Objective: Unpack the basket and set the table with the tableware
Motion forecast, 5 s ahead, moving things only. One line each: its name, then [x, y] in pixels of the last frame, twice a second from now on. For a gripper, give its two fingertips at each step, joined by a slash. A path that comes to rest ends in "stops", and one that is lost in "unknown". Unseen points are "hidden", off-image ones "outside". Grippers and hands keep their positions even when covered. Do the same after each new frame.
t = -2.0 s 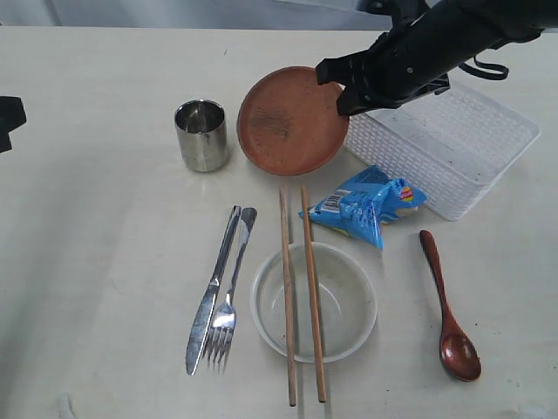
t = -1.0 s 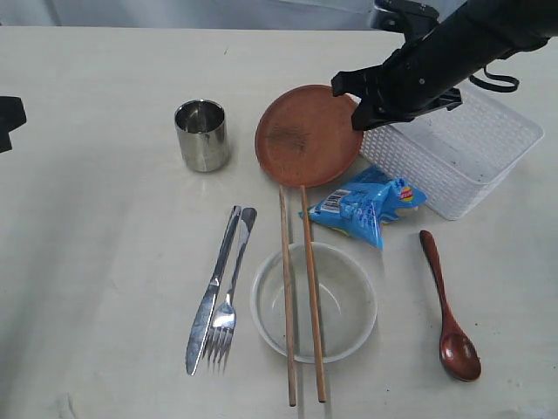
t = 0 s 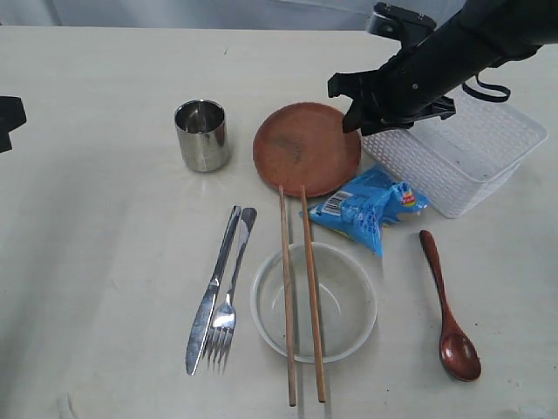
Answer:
brown round plate: [307, 149] [313, 161] [317, 168] stops
blue snack bag: [368, 208] [374, 216] [381, 225] [386, 233] [391, 240] [392, 242] [392, 242] [392, 242] [390, 240] [392, 240] [398, 243]
robot's left gripper: [21, 109]/[21, 109] [27, 108]/[28, 108] [40, 113]/[40, 113] [41, 114]/[41, 114] stops
robot's right gripper: [343, 129]/[361, 132] [368, 53]/[393, 53] [393, 188]/[434, 180] [375, 208]/[396, 204] [381, 232]/[403, 226] [400, 214]/[447, 209] [435, 200]/[491, 236] [424, 223]/[478, 260] [420, 226]/[472, 261] [420, 223]/[472, 257] [430, 229]/[461, 248]

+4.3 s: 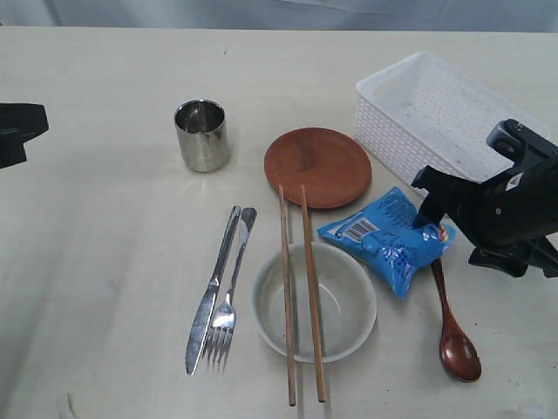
blue snack bag: [389, 239] [396, 242] [402, 245] [400, 231] [393, 194] [353, 149] [320, 129] [312, 143] [313, 155] [314, 161] [314, 161]
robot's right gripper: [420, 224]/[472, 259] [419, 223]/[472, 256] [445, 237]/[446, 238] [447, 214]/[448, 215] [446, 184]/[447, 185] [396, 146]/[397, 146] [358, 116]/[358, 116] [352, 138]/[353, 138] [352, 151]/[352, 152] [343, 143]/[361, 160] [338, 125]/[364, 148]

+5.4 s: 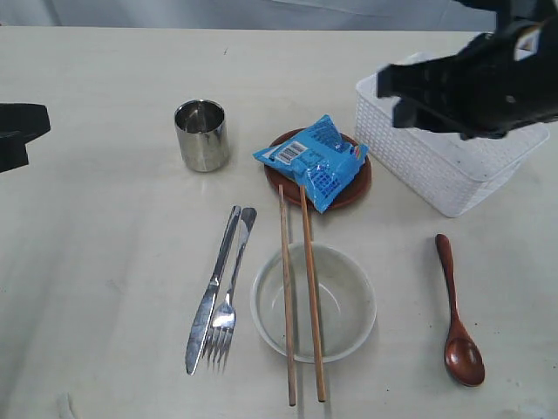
dark red wooden spoon: [457, 313] [457, 313] [449, 306] [429, 289] [413, 278] [415, 289] stops
robot's left gripper: [46, 117]/[46, 117] [66, 125]/[66, 126] [67, 126]/[67, 126] [67, 126]/[67, 126] [67, 126]/[67, 126] [67, 126]/[67, 126] [76, 143]/[77, 144] [84, 143]/[84, 143] [84, 138]/[84, 139] [94, 145]/[95, 145] [97, 148]/[97, 148]
robot's right gripper: [391, 118]/[431, 124] [464, 293]/[503, 289] [445, 303]/[464, 303] [437, 304]/[446, 304] [400, 267]/[409, 267] [401, 279]/[414, 279] [396, 263]/[426, 261] [286, 274]/[330, 268] [258, 301]/[307, 292] [272, 294]/[336, 285] [271, 307]/[332, 298]

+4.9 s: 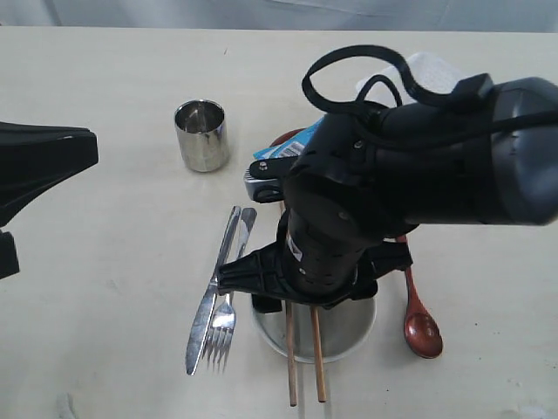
wooden chopstick: [288, 295] [289, 295] [290, 295] [293, 295] [303, 293] [306, 286] [310, 279] [310, 280] [309, 283] stops
wooden chopstick: [313, 294] [313, 294] [313, 294] [312, 294] [311, 293] [312, 286] [316, 279] [316, 280] [316, 283] stops
robot's left gripper: [97, 148]/[97, 148] [97, 148]/[97, 148] [97, 148]/[97, 148] [97, 148]/[97, 148] [97, 148]/[97, 148] [97, 148]/[97, 148] [97, 148]/[97, 148] [98, 150]/[98, 150] [98, 151]/[99, 151] [97, 147]/[97, 147] [108, 179]/[108, 179]
robot's right gripper: [270, 303]/[331, 295] [273, 309]/[332, 301] [277, 307]/[325, 302] [282, 306]/[320, 302] [293, 305]/[309, 304] [294, 302]/[310, 302] [302, 289]/[318, 289] [301, 293]/[316, 293] [296, 297]/[320, 298] [287, 285]/[326, 287] [351, 250]/[397, 241]

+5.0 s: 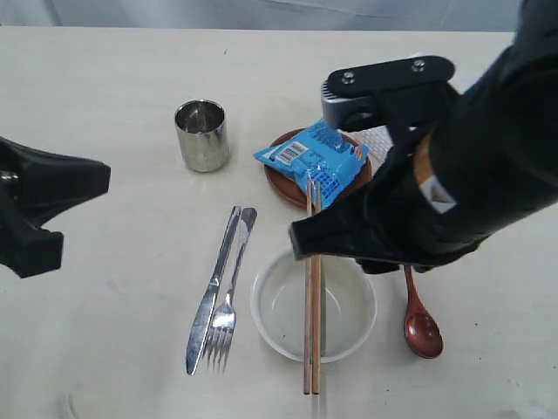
steel table knife: [212, 291] [212, 291] [212, 291] [208, 289] [200, 287] [192, 286] [179, 286] [166, 287] stops
steel fork: [231, 292] [231, 292] [231, 292] [233, 292] [237, 292] [241, 292] stops
robot's left gripper: [108, 179]/[108, 179] [123, 265]/[123, 265] [183, 240]/[214, 249] [200, 260]/[228, 275] [204, 264]/[231, 278] [212, 270]/[220, 274] [181, 268]/[189, 271] [175, 267]/[186, 269] [163, 251]/[195, 258] [168, 259]/[193, 281] [213, 285]/[233, 312]
robot's right gripper: [351, 250]/[397, 241] [496, 230]/[543, 207] outside outside outside outside stops

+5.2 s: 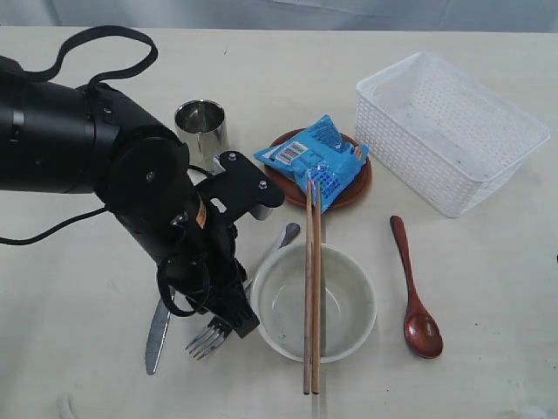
steel fork: [243, 293] [243, 293] [243, 293] [243, 293] [243, 293] [243, 291] [243, 286] [244, 288] [240, 290] [235, 291] [224, 286]
robot's left gripper: [217, 284]/[236, 311] [222, 287]/[241, 313] [231, 284]/[250, 309] [230, 286]/[248, 312] [227, 292]/[245, 319] [228, 297]/[247, 323] [236, 300]/[247, 313] [242, 303]/[245, 307] [239, 306]/[243, 309] [237, 307]/[241, 309] [226, 300]/[230, 301]

